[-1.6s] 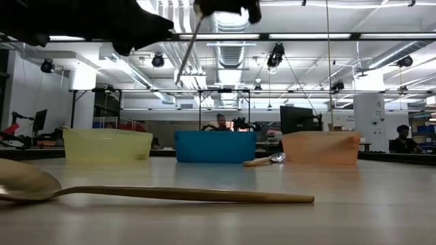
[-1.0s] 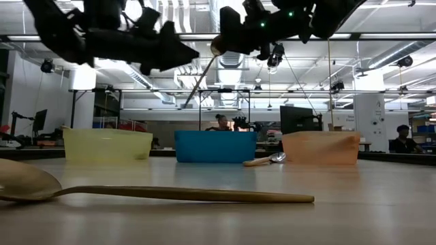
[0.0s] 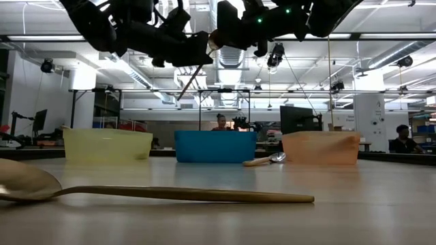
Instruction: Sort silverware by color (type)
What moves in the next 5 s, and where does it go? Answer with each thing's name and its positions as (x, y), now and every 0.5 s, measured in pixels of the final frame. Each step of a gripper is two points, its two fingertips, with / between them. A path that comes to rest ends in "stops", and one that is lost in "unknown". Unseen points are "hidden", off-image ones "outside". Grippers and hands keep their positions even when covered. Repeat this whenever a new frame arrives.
gold spoon: (199, 68) (176, 65) (151, 66) (123, 76) (94, 86) (93, 96) (99, 110) (103, 114) (107, 116) (106, 118) (102, 122)
robot's left gripper: (208, 61)/(211, 61) (204, 61)/(204, 61) (160, 72)/(160, 72) (117, 98)/(117, 98) (101, 104)/(101, 104) (98, 108)/(98, 108) (106, 123)/(106, 123) (109, 126)/(109, 126) (114, 126)/(115, 126) (112, 130)/(112, 130) (110, 133)/(110, 133)
robot's right gripper: (215, 41)/(216, 41) (213, 43)/(218, 46) (227, 43)/(235, 48) (237, 59)/(244, 59) (249, 75)/(253, 73) (247, 73)/(252, 71) stops

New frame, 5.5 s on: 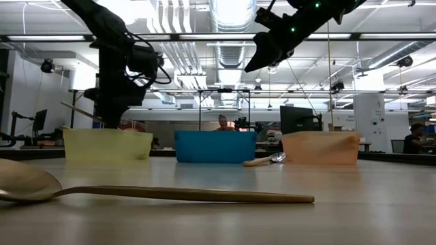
gold spoon: (103, 122) (103, 124) (103, 127) (103, 130) (103, 133) (103, 140) stops
robot's left gripper: (112, 133)/(112, 133) (111, 135)/(111, 135) (109, 139)/(110, 139) (113, 143)/(114, 143) (116, 143)/(116, 143) (113, 143)/(115, 143) (119, 128)/(121, 129) (150, 87)/(151, 86) (153, 79)/(154, 78) (154, 78)/(155, 77) (156, 74)/(157, 73)
robot's right gripper: (245, 71)/(251, 69) (246, 71)/(251, 70) (253, 73)/(259, 70) (249, 74)/(254, 71) (249, 74)/(254, 71) (249, 74)/(254, 71) (249, 74)/(256, 74) (248, 77)/(256, 82) (227, 47)/(235, 58) (225, 76)/(237, 82) (224, 114)/(238, 118)

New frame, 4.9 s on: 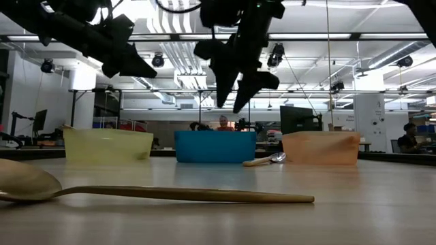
robot's left gripper: (155, 76)/(156, 75) (159, 64)/(160, 63) (164, 55)/(165, 54) (166, 48)/(166, 48) (166, 48)/(166, 48) (166, 48)/(166, 48) (168, 47)/(169, 46) (168, 47)/(168, 47) (168, 48)/(169, 48) (169, 50)/(169, 49) (170, 52)/(171, 52)
robot's right gripper: (221, 106)/(235, 111) (236, 134)/(252, 136) (240, 143)/(257, 142) (245, 159)/(262, 156) (257, 169)/(274, 165) (268, 171)/(284, 167) (270, 170)/(277, 169) (304, 158)/(305, 158) (275, 151)/(279, 151) (263, 156)/(277, 154) (266, 169)/(280, 166)

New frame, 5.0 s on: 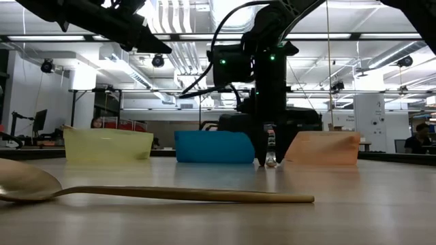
silver spoon with wooden handle: (271, 161) (272, 161) (270, 160) (303, 160) (315, 164) (322, 167) (322, 167) (317, 156) (261, 105) (271, 101) (302, 110)
blue plastic bin: (215, 146) (215, 146) (199, 146) stops
robot's left gripper: (170, 52)/(171, 52) (169, 56)/(169, 56) (170, 52)/(170, 52) (170, 52)/(171, 52) (170, 51)/(171, 51) (171, 44)/(172, 44) (172, 41)/(173, 41) (172, 40)/(173, 40) (172, 32)/(173, 32) (171, 27)/(172, 28) (167, 35)/(168, 36)
robot's right gripper: (266, 169)/(280, 166) (273, 172)/(285, 169) (278, 171)/(285, 170) (330, 161)/(336, 159) (353, 158)/(365, 155) (307, 138)/(323, 136) (306, 172)/(318, 168) (306, 169)/(307, 168) (249, 107)/(251, 108) (234, 78)/(236, 78) (297, 103)/(298, 103)

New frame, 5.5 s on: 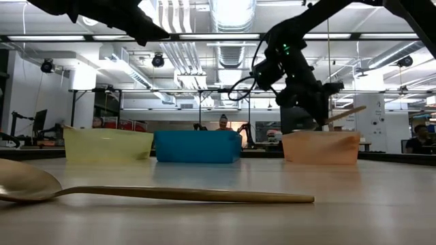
silver spoon with wooden handle: (332, 120) (328, 128) (326, 136) (326, 143) stops
robot's left gripper: (167, 35)/(168, 36) (167, 35)/(168, 36) (167, 35)/(168, 36) (168, 35)/(169, 36) (168, 35)/(169, 36) (168, 35)/(169, 36) (172, 45)/(172, 44) (167, 29)/(166, 26) (148, 4)/outside (101, 11)/(95, 4) (75, 60)/(66, 53)
robot's right gripper: (326, 124)/(327, 124) (318, 133)/(319, 133) (321, 138)/(322, 137) (317, 139)/(320, 138) (307, 121)/(310, 120) (260, 84)/(262, 84) (243, 71)/(245, 72) (234, 44)/(235, 46) (203, 45)/(204, 47) (194, 74)/(195, 77) (186, 102)/(188, 105)

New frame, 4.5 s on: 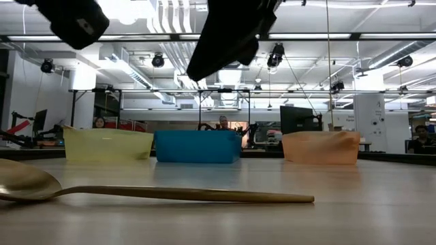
gold spoon: (140, 190) (140, 190) (140, 190) (139, 190) (138, 189) (136, 189) (118, 185) (107, 182) (107, 182) (108, 182) (112, 181)
robot's left gripper: (101, 11)/(95, 4) (75, 60)/(66, 53) (42, 76)/(28, 71) outside outside outside (28, 88)/(19, 87) outside outside outside (30, 136)/(22, 137)
robot's right gripper: (194, 74)/(195, 77) (186, 102)/(188, 105) (186, 99)/(188, 103) (206, 93)/(207, 98) (194, 105)/(196, 110) (197, 210)/(199, 207) (171, 183)/(175, 182) (167, 130)/(171, 132) (188, 138)/(191, 138) (200, 174)/(203, 172) (201, 177)/(204, 175)

